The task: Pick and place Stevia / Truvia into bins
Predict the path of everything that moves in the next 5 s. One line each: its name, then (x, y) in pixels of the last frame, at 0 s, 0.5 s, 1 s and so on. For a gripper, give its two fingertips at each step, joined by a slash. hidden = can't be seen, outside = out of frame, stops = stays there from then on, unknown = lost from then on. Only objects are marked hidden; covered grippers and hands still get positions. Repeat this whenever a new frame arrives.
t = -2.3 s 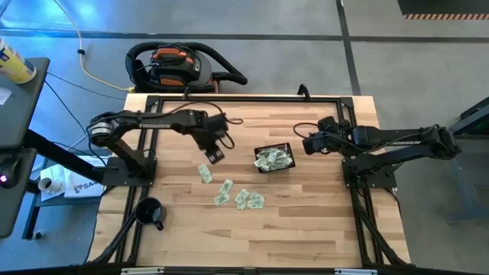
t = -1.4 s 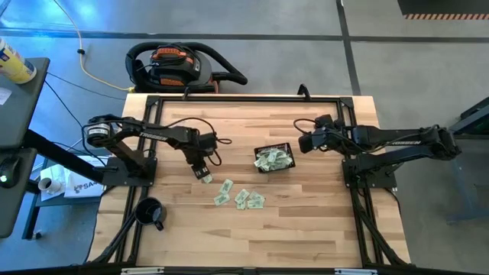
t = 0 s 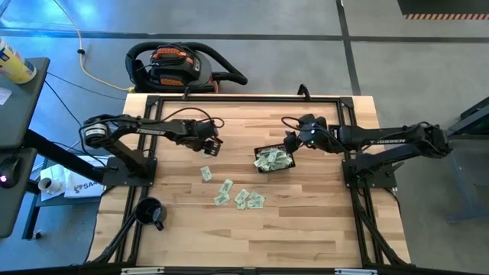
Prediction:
green sweetener packet: hidden (208, 151) (233, 137) (253, 155) (262, 161) (262, 161) (262, 161) (262, 161) (262, 161) (262, 161) hidden
green sweetener packet: (206, 173) (206, 173) (206, 173) (206, 173) (206, 173) (206, 173) (206, 173) (211, 171) (216, 168) (262, 155) (276, 153)
robot's left gripper: (201, 145)/(210, 149) (202, 147)/(209, 149) (239, 128)/(240, 128) (277, 146)/(277, 148) (265, 139)/(266, 148) (214, 158)/(218, 163) (202, 167)/(214, 170) (203, 171)/(210, 174) (218, 163)/(219, 164) (271, 140)/(271, 140) (273, 153)/(273, 154)
robot's right gripper: (285, 132)/(295, 126) (286, 133)/(295, 128) (289, 128)/(299, 123) (311, 119)/(321, 115) (308, 126)/(318, 120) (304, 129)/(315, 123) (298, 132)/(308, 125) (292, 132)/(302, 125) (294, 130)/(303, 123) (304, 124)/(314, 117) (310, 129)/(320, 123)

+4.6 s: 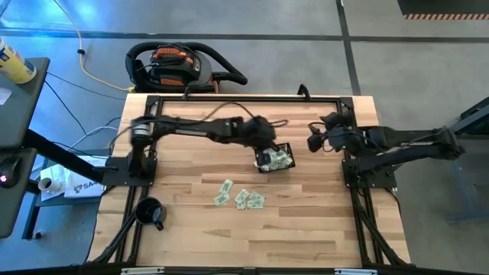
green sweetener packet: (222, 199) (222, 199) (222, 199) (222, 199) (222, 199) (222, 199) (222, 199) (222, 199) (222, 199) hidden (198, 202)
robot's left gripper: (273, 143)/(273, 143) (274, 152)/(274, 153) (280, 142)/(280, 144) (267, 145)/(267, 151) (229, 161)/(229, 169) (216, 184)/(216, 192) (216, 193)/(218, 200) (218, 197)/(220, 203) (214, 199)/(214, 200) (200, 191)/(200, 191) (229, 166)/(229, 166)
robot's right gripper: (307, 125)/(317, 117) (310, 130)/(320, 123) (310, 129)/(320, 123) (304, 134)/(315, 128) (292, 139)/(301, 132) (287, 142)/(295, 134) (287, 138)/(296, 130) (288, 137)/(296, 129) (285, 139)/(294, 133) (282, 144)/(291, 138) (298, 171)/(308, 165)

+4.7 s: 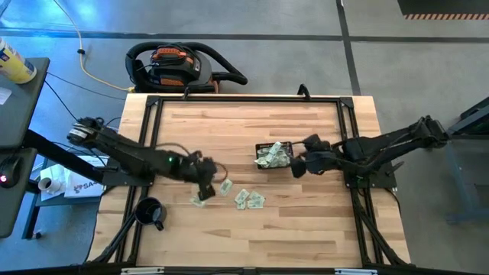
green sweetener packet: (198, 202) (198, 202) (198, 202) hidden hidden (268, 160) stops
robot's left gripper: (214, 177)/(214, 177) (210, 181)/(210, 184) (197, 193)/(193, 204) (199, 195)/(198, 198) (229, 162)/(229, 162) (271, 155)/(271, 155) (265, 147)/(266, 154) (233, 164)/(234, 171) (224, 183)/(226, 189) (228, 181)/(229, 183) (246, 159)/(246, 160)
robot's right gripper: (288, 159)/(297, 153) (300, 172)/(310, 166) (297, 167)/(307, 161) (297, 168)/(307, 162) (294, 166)/(304, 160) (302, 163)/(313, 156) stops

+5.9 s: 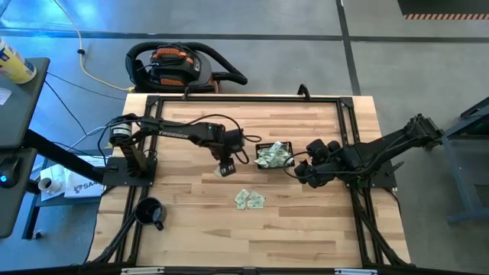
green sweetener packet: (221, 170) (222, 170) (223, 169) (224, 169) (224, 169) hidden (244, 166) (266, 159) (269, 158) (268, 156) (267, 154)
robot's left gripper: (227, 157)/(230, 165) (231, 161)/(232, 166) (250, 154)/(250, 154) (272, 153)/(272, 157) (235, 153)/(235, 163) (227, 164)/(229, 172) (248, 159)/(248, 160) (272, 151)/(272, 152) (247, 158)/(247, 168) (242, 185)/(242, 192) (239, 184)/(245, 195)
robot's right gripper: (300, 162)/(311, 154) (301, 162)/(311, 155) (301, 162)/(311, 155) (302, 164)/(312, 157) (302, 162)/(312, 155) (300, 163)/(310, 155) (291, 157)/(301, 149) (294, 156)/(304, 148) (297, 155)/(307, 147) (298, 155)/(308, 147) (320, 152)/(328, 142)

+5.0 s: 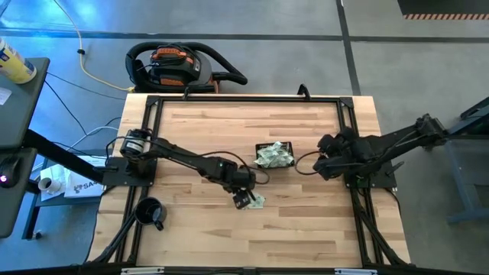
green sweetener packet: hidden (241, 196) (241, 196) hidden (265, 154) stops
green sweetener packet: (241, 202) (241, 202) (240, 195) (238, 188) (238, 188) (238, 188) (238, 188) (238, 188) hidden (269, 155) (274, 155)
robot's left gripper: (239, 184)/(245, 195) (240, 188)/(246, 196) (243, 182)/(243, 182) (263, 160)/(263, 160) (272, 150)/(272, 150) (271, 142)/(273, 147) (242, 173)/(246, 180) (236, 183)/(243, 188) (241, 168)/(242, 169) (274, 139)/(274, 139) (253, 171)/(255, 181)

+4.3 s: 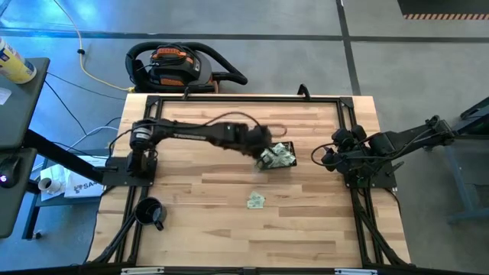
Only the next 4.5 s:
robot's left gripper: (262, 149)/(262, 149) (257, 160)/(258, 163) (252, 174)/(250, 187) (242, 173)/(242, 176) (262, 151)/(262, 152) (282, 142)/(284, 150) (260, 175)/(259, 187) (256, 202)/(256, 213) (254, 200)/(254, 201) (269, 175)/(269, 175)

